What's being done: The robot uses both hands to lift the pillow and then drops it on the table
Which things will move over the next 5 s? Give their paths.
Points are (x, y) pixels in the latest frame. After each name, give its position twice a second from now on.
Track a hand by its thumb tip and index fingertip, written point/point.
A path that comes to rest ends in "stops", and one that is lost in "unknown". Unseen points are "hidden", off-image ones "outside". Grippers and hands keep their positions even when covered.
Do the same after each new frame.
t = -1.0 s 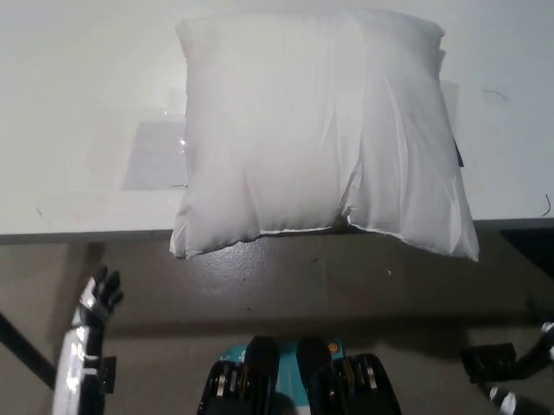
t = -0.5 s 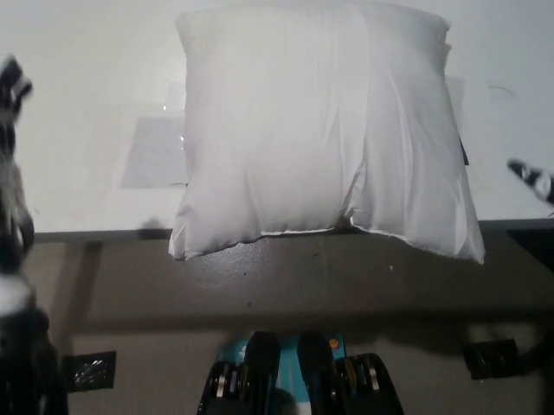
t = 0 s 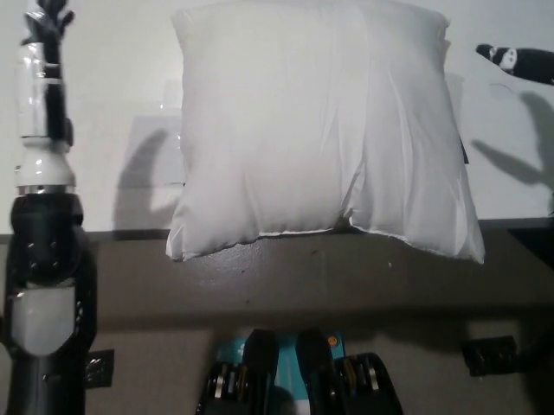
white pillow: (319, 126) (319, 126) (304, 126) (297, 122) (310, 100) (324, 53) (343, 43) (338, 118) (322, 145) stops
left robot hand: (71, 13)/(50, 0) (132, 81)/(119, 55) (152, 131)/(137, 118) (184, 129)/(180, 123) (205, 112)/(202, 105) (195, 73)/(192, 66) outside (201, 85)/(196, 54) (177, 155)/(177, 141) (153, 170)/(136, 137) (79, 226)/(56, 199)
right robot hand: (477, 48)/(550, 0) (441, 77)/(502, 0) (399, 136)/(425, 107) (384, 132)/(404, 112) (418, 124)/(428, 81) (452, 63)/(468, 16) (484, 63)/(500, 29) (448, 179)/(464, 102) (415, 176)/(450, 144) (425, 181)/(474, 119) (532, 289)/(552, 238)

